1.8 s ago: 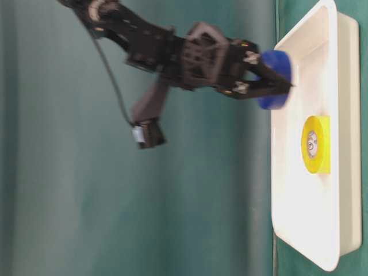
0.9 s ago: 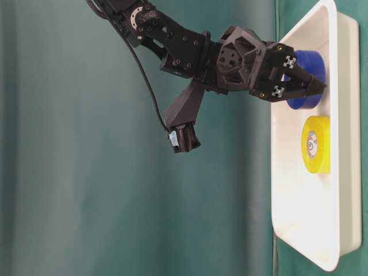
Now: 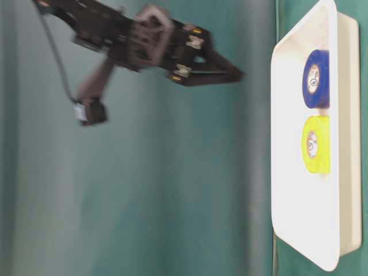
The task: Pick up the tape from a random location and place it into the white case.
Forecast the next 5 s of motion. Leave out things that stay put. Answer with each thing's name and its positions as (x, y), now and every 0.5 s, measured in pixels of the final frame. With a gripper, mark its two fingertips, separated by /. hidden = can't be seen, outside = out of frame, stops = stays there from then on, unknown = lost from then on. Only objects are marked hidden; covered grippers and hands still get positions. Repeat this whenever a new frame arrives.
right gripper: (244, 74)/(239, 78) (211, 69)/(207, 74) (210, 96)/(204, 103) (188, 55)/(171, 68) outside outside outside outside outside outside outside

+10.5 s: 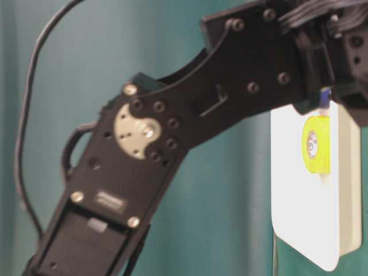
teal tape roll: hidden hidden (280, 6) (249, 6) (241, 7) (232, 21) (216, 91) (208, 219) (222, 270) (218, 258) (209, 232)
left gripper: outside outside outside outside outside outside (222, 70)/(222, 85) (216, 214)/(216, 226) outside (221, 254)/(221, 264) (213, 230)/(213, 240)

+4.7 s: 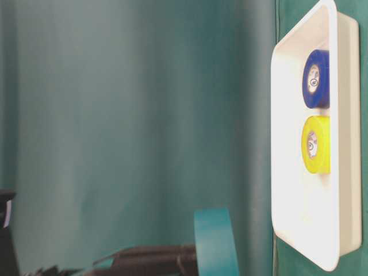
teal tape roll: (217, 253) (204, 219) (195, 205) (194, 203) (194, 204) (196, 205) (223, 206) (267, 207) (300, 207) (313, 207) (325, 202)
left gripper: (221, 254)/(221, 264) (209, 219)/(208, 229) (201, 206)/(200, 219) (199, 206)/(198, 219) (200, 206)/(199, 219) (201, 207)/(200, 220) (228, 208)/(226, 221) (273, 209)/(270, 222) (305, 209)/(301, 222) (317, 210)/(313, 223) (322, 208)/(310, 227)

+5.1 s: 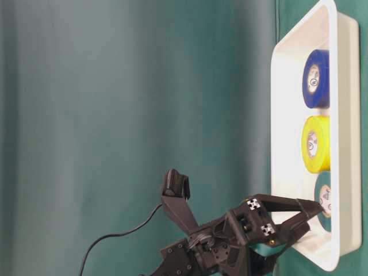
left gripper: (323, 208)/(309, 228) (258, 206)/(254, 227) (268, 206)/(260, 223) (283, 205)/(273, 199) (276, 209)/(260, 189) (263, 216)/(239, 183) (218, 245)/(206, 205) (147, 273)/(137, 266) outside outside outside

